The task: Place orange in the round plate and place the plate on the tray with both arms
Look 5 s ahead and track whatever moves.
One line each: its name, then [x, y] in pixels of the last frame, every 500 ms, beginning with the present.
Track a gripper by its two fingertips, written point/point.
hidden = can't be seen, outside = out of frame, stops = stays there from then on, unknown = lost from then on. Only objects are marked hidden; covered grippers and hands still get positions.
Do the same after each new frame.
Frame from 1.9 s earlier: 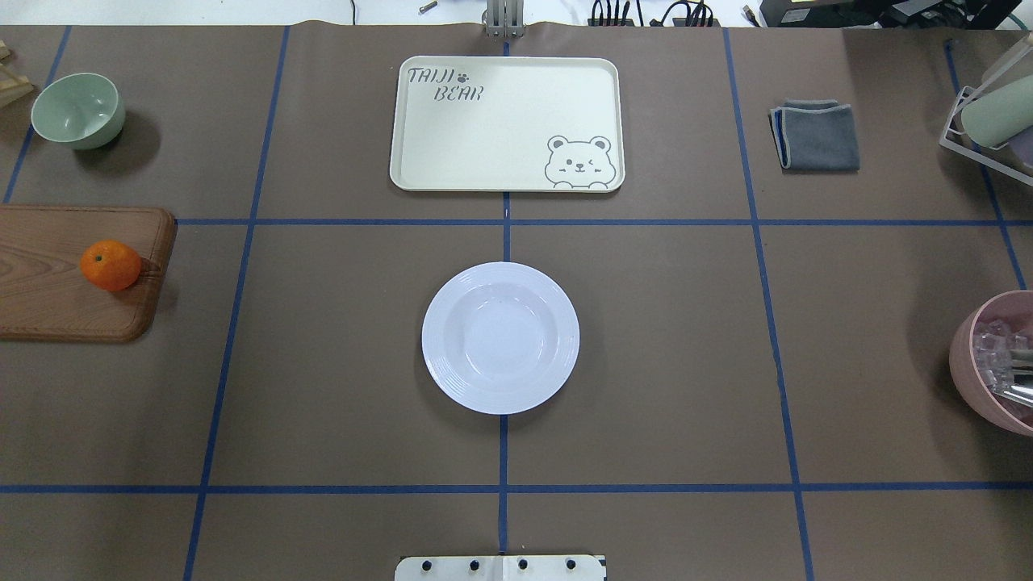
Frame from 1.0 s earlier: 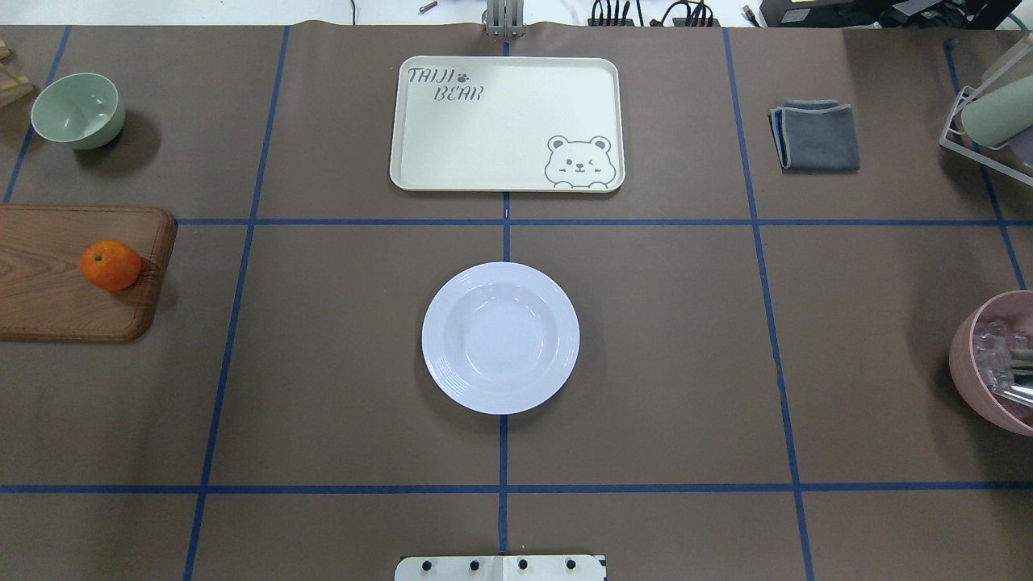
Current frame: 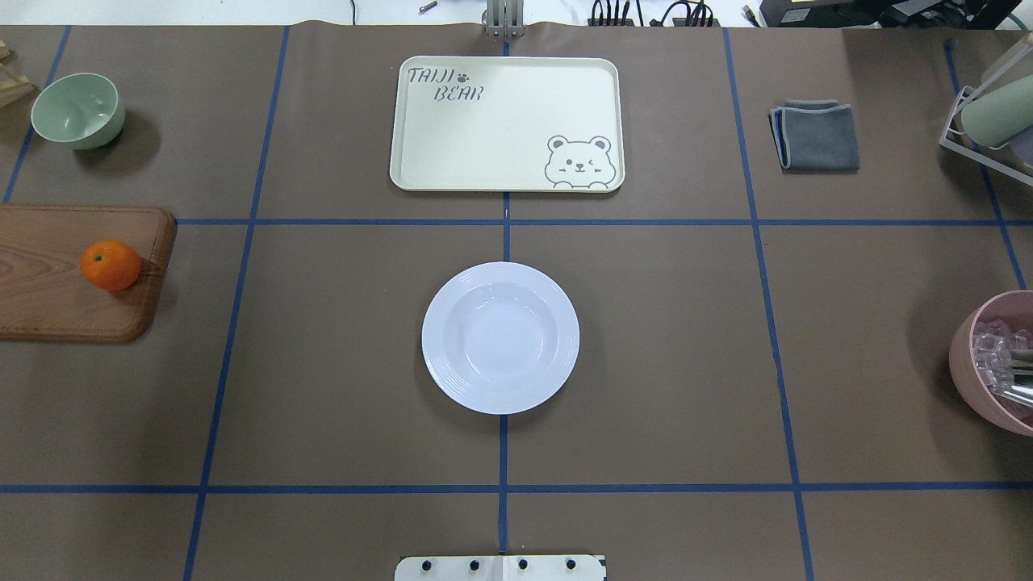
orange: [110, 265] [110, 265] [110, 265] [110, 265] [110, 265] [110, 265] [110, 265] [110, 265] [110, 265] [138, 246] [244, 224]
robot's left gripper: outside outside outside outside/[24, 182] [30, 217]/[90, 226] [70, 249]/[129, 260] [79, 261]/[137, 272] [90, 258]/[144, 269] [102, 257]/[145, 267] [125, 242]/[167, 252] [230, 209]/[277, 210]
robot's right gripper: outside outside [1009, 155]/outside [901, 175]/[974, 177] [807, 237]/[884, 237] [789, 255]/[865, 254] [788, 257]/[864, 255] [789, 258]/[865, 255] [789, 258]/[866, 256] [770, 260]/[844, 256] [701, 272]/[766, 258]

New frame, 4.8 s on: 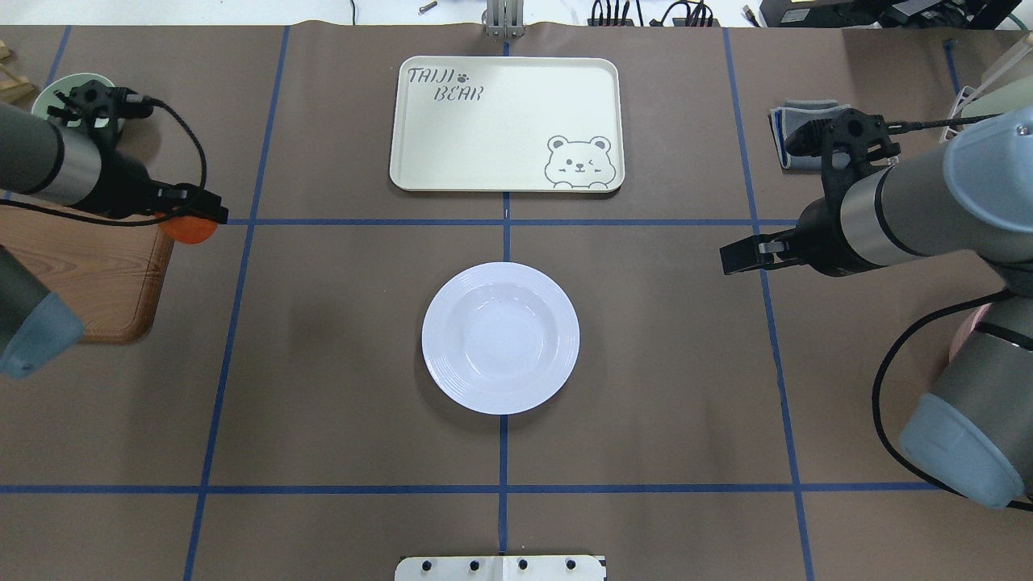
orange: [189, 218] [350, 237] [422, 277] [484, 319] [504, 332] stops
robot's left gripper: [182, 214]/[227, 217] [335, 231]/[386, 227] [434, 307]/[485, 303] [477, 330]/[526, 326] [479, 330]/[534, 326] [439, 279]/[504, 279] [243, 179]/[308, 196] [2, 116]/[67, 144] outside outside outside
robot's right gripper: [726, 267]/[795, 257] [672, 283]/[732, 265] [663, 297]/[723, 284] [658, 303]/[719, 292] [658, 301]/[719, 294] [659, 284]/[721, 295] [653, 276]/[713, 299] [620, 292]/[675, 324] [585, 311]/[638, 346] [543, 343]/[590, 381] [537, 355]/[579, 390]

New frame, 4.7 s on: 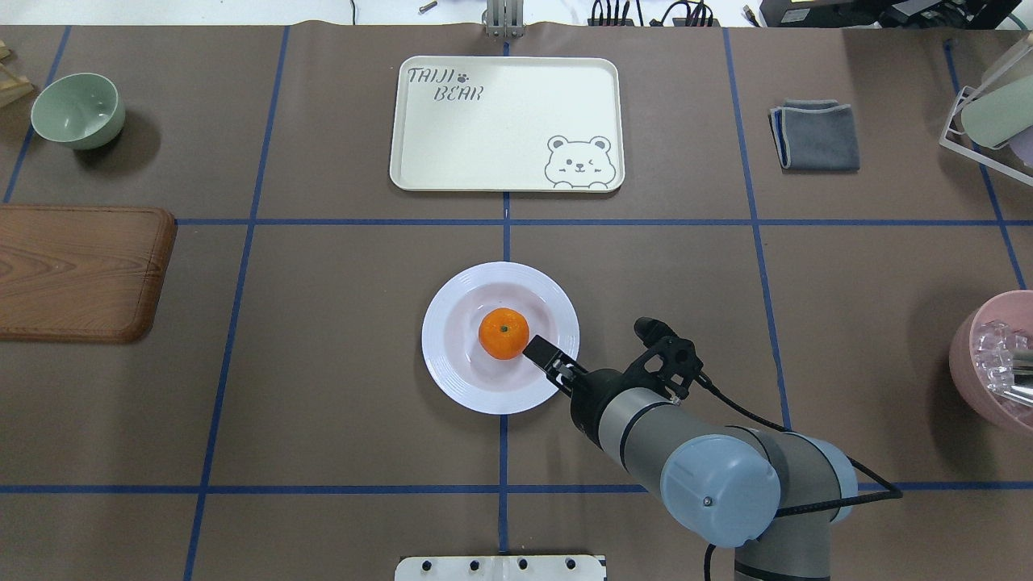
orange: [504, 332] [504, 332] [504, 332] [504, 332] [504, 332] [502, 331] [498, 329] [481, 323] [472, 307] [456, 266] [455, 212]
white round plate: [500, 337] [500, 337] [500, 337] [500, 337] [500, 337] [499, 336] [494, 333] [482, 326] [475, 311] [467, 276] [469, 227]
robot's right gripper: [533, 348]/[577, 386] [539, 358]/[581, 393] [542, 364]/[574, 390] [531, 362]/[561, 386] [530, 361]/[560, 385] [533, 362]/[557, 381] [526, 360]/[550, 379] [526, 358]/[537, 368] [518, 339]/[522, 343] [505, 309]/[507, 311] [515, 248]/[517, 251]

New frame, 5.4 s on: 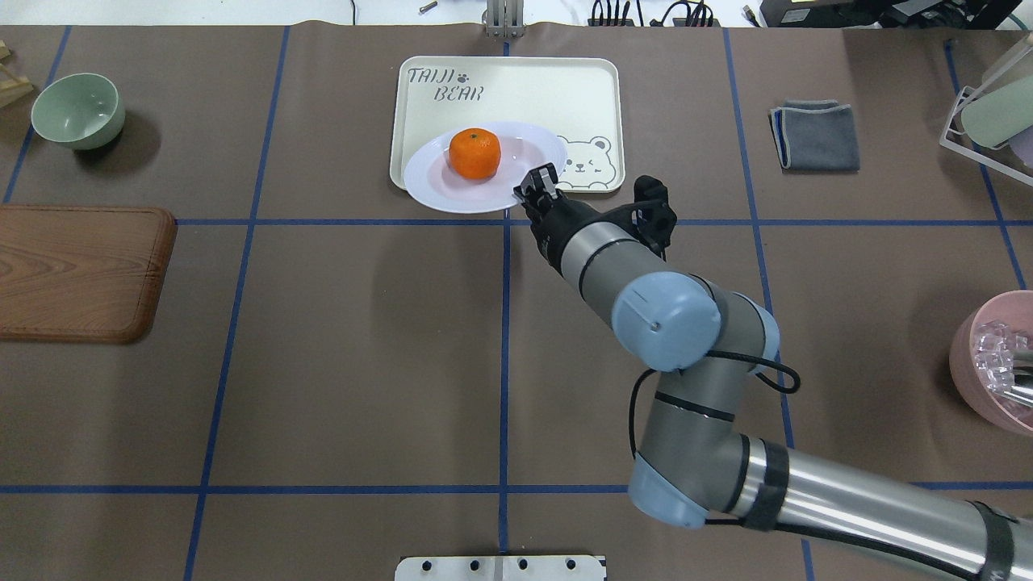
orange: [475, 153] [489, 130] [504, 107] [515, 92] [516, 99] stops
white round plate: [484, 168] [495, 143] [505, 118] [512, 103] [507, 112] stops
robot's right gripper: [521, 191]/[522, 193] [521, 127]/[521, 130] [527, 117]/[527, 120] [517, 94]/[524, 128] [496, 71]/[527, 127] [572, 111]/[625, 147] [795, 131]/[861, 126] outside outside outside outside

